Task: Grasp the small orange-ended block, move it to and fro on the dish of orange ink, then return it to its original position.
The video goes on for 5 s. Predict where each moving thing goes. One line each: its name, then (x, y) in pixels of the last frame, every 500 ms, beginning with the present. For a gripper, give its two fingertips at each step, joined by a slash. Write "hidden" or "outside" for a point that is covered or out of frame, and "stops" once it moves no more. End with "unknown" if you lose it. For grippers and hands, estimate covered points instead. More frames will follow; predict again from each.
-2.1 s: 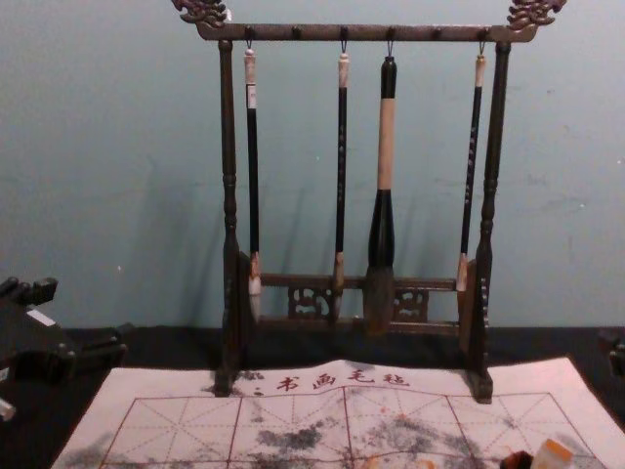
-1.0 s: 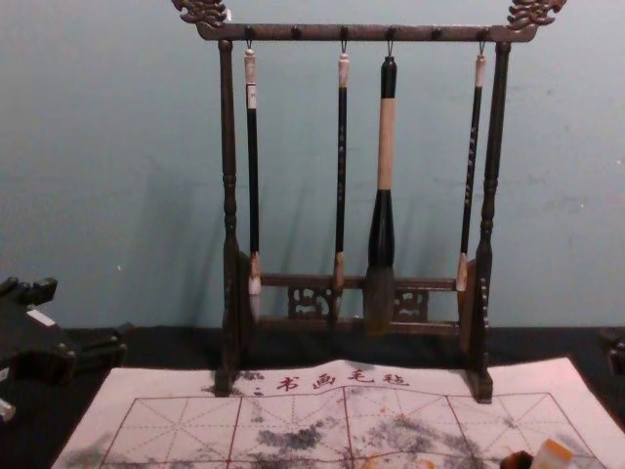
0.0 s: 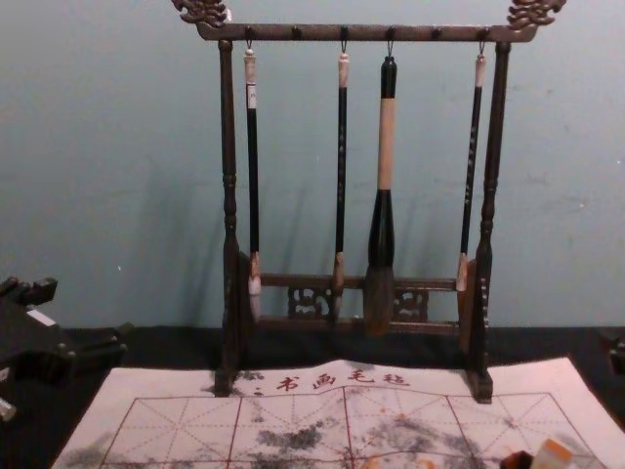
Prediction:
robot's right gripper: (608, 337)/outside (623, 323)/outside (616, 372)/outside (574, 441)/(617, 372) outside/(588, 408) outside/(582, 419) outside/(582, 418) outside/(582, 418) outside/(574, 425) (558, 458)/(569, 441) (565, 453)/(569, 446)

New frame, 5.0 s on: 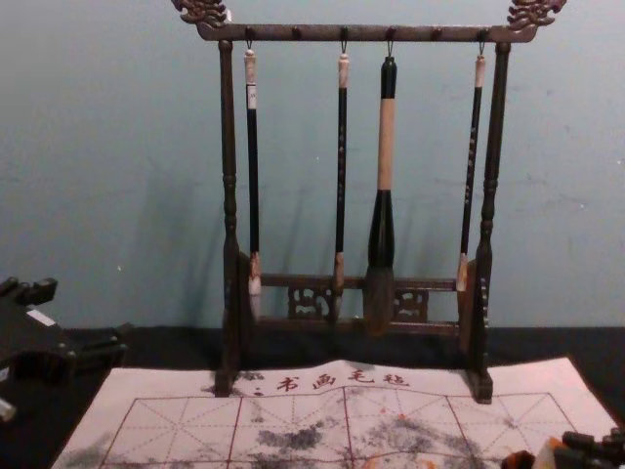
small orange-ended block: (549, 461) (549, 461) (550, 457) (550, 453) (548, 444) (533, 412) (507, 392) (440, 422) (406, 457) hidden hidden
robot's right gripper: (565, 453)/(569, 446) (565, 453)/(569, 446) (567, 451)/(571, 443) (568, 441)/(572, 434) (574, 425)/(579, 418) (579, 384)/(583, 377) (531, 362)/(535, 355) (461, 393)/(464, 385) (416, 453)/(418, 442) outside/(394, 466) outside

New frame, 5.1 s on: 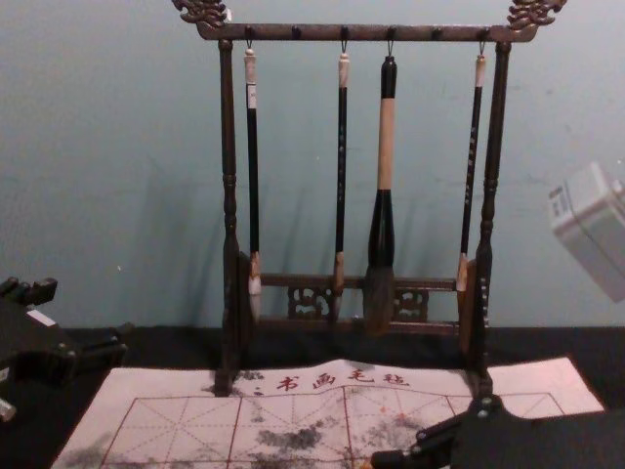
small orange-ended block: hidden hidden hidden (368, 460) hidden hidden hidden (373, 460) (398, 456) (407, 463) (388, 467)
robot's right gripper: outside outside/(366, 467) (364, 461)/(367, 451) (388, 448)/(391, 439) (413, 462)/(416, 452) outside outside/(380, 464) (384, 447)/(387, 438) (410, 441)/(413, 432) (421, 455)/(423, 445) outside/(399, 467)

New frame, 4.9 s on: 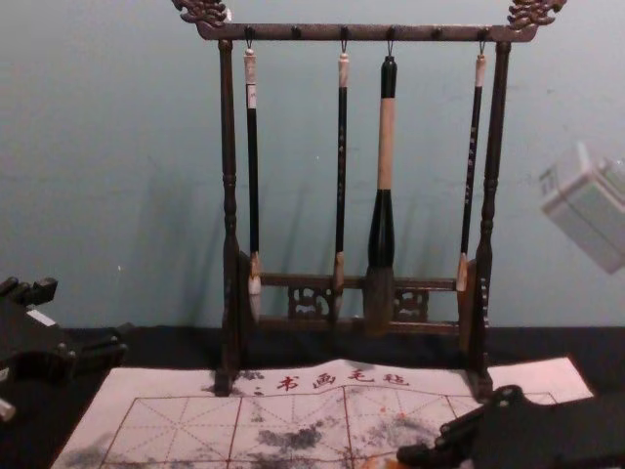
small orange-ended block: (393, 467) (369, 467) (358, 465) (366, 460) (388, 459) (398, 461) hidden hidden (369, 457) (397, 457) (398, 464)
robot's right gripper: outside/(404, 464) outside/(380, 467) (367, 464)/(369, 454) (378, 449)/(381, 439) (402, 442)/(405, 433) (408, 463)/(411, 453) outside/(382, 467) (363, 461)/(365, 451) (379, 439)/(382, 430) (410, 443)/(413, 434) (410, 467)/(412, 457)

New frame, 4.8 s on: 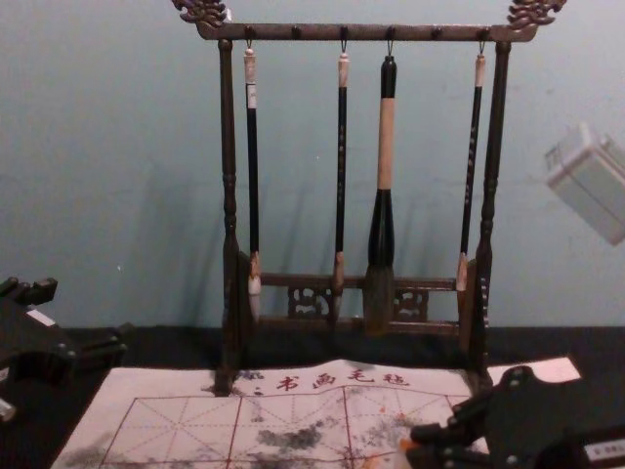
small orange-ended block: (404, 462) (389, 467) (378, 465) (368, 463) (367, 461) (383, 459) (396, 458) (434, 433) (516, 401) (536, 411) (557, 422)
robot's right gripper: (416, 454)/(418, 444) outside/(399, 464) outside/(375, 466) (367, 467)/(369, 456) (378, 450)/(381, 440) (395, 443)/(398, 434) (409, 446)/(411, 436) (446, 404)/(449, 395) (532, 368)/(534, 360) (571, 373)/(574, 365) (577, 388)/(579, 380)

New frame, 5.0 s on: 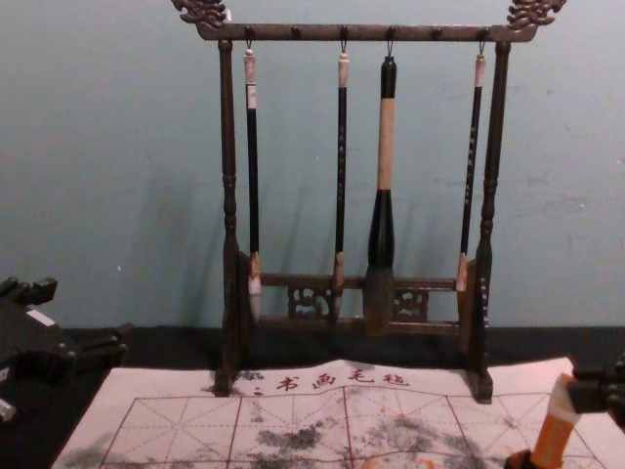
small orange-ended block: (557, 422) (548, 436) (540, 449) (535, 458) (534, 460) (537, 461) (542, 461) stops
robot's right gripper: (577, 388)/(579, 380) (570, 402)/(573, 395) (556, 426)/(559, 419) (548, 442)/(551, 434) (546, 450)/(549, 442) (546, 450)/(549, 442) (545, 452)/(549, 441) outside/(549, 426) outside/(556, 413) (530, 406)/(567, 344) (593, 388)/outside

